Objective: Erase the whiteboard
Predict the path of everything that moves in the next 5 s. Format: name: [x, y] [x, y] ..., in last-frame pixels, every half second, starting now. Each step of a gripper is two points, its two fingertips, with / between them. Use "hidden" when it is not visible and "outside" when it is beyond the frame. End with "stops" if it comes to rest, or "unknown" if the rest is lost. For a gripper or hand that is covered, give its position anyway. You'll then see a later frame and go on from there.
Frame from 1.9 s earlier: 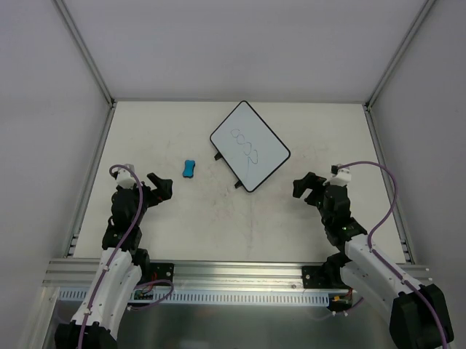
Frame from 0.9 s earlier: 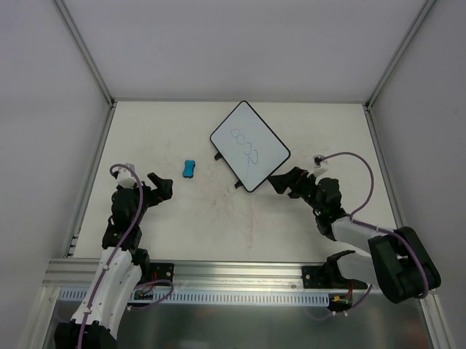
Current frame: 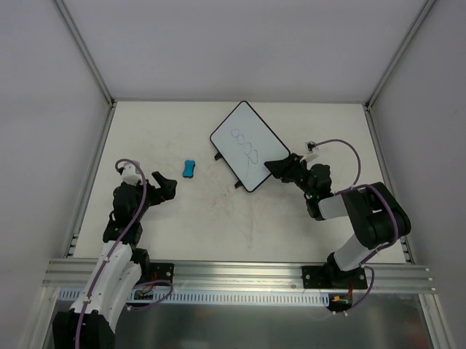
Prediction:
blue bone-shaped eraser: [189, 169] [189, 169] [189, 169] [189, 169] [189, 169] [189, 169] [187, 168] [187, 167] [197, 150] [210, 134] [221, 132]
left gripper: [154, 173]/[144, 181] [158, 160]/[148, 168] [162, 145]/[152, 153] [189, 142]/[178, 143] [197, 142]/[186, 142] [197, 142]/[187, 142] [195, 143]/[187, 142] [195, 142]/[187, 142] [196, 124]/[189, 125] [200, 111]/[193, 113] [209, 110]/[203, 113]

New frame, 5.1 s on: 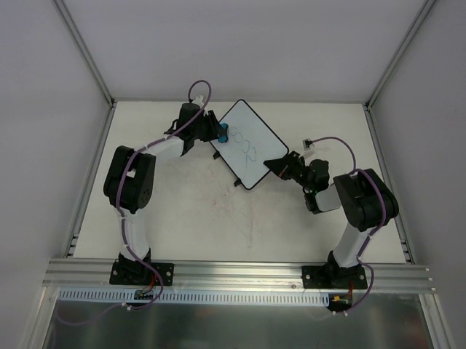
blue bone-shaped eraser: [223, 132] [228, 129] [235, 127] [241, 126] [245, 127] [228, 135] [235, 139] [249, 144] [260, 151] [258, 151] [239, 151]
left gripper: [211, 111]/[205, 113] [217, 108]/[210, 111] [226, 106]/[219, 108] [233, 105]/[226, 106] [237, 106]/[230, 108] [216, 112]/[210, 115] [226, 116]/[220, 118] [245, 123]/[238, 123] [259, 132]/[253, 131] [255, 131]/[248, 130] [228, 128]/[221, 131]

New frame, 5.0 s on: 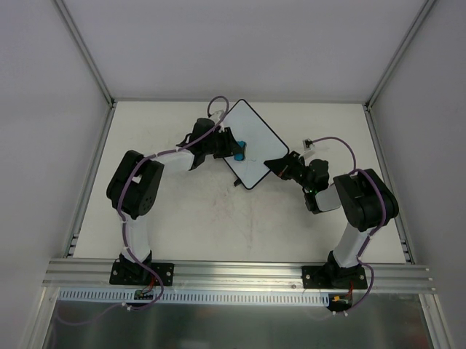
blue bone-shaped eraser: [240, 151] [231, 149] [226, 149] [240, 154] [258, 162] [254, 166] [251, 168] [249, 169] [241, 158] [227, 145] [206, 161]
left gripper: [228, 128]/[221, 131] [216, 128]/[210, 132] [211, 129]/[205, 132] [235, 135]/[228, 135] [257, 144]/[250, 143] [249, 146]/[242, 147] [242, 148]/[236, 150] [240, 149]/[234, 151] [235, 136]/[229, 137] [223, 120]/[217, 121] [207, 134]/[200, 135]

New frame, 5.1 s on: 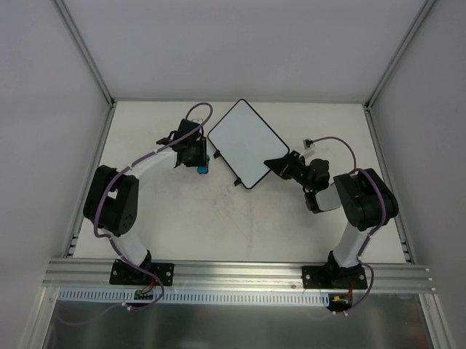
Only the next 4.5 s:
blue bone-shaped eraser: [203, 164] [201, 173] stops
left gripper: [205, 137]/[198, 137] [205, 146]/[197, 146] [205, 148]/[196, 148] [205, 148]/[193, 148] [202, 149]/[190, 149] [201, 149]/[189, 149] [196, 149]/[184, 150] [184, 156]/[172, 159] [171, 169]/[160, 174] [169, 175]/[157, 180]
right gripper: [278, 176]/[282, 179] [278, 176]/[282, 179] [278, 176]/[282, 179] [278, 176]/[282, 179] [275, 175]/[282, 180] [272, 175]/[283, 180] [279, 177]/[289, 182] [296, 186]/[308, 191] [305, 200]/[317, 205] [306, 203]/[317, 209]

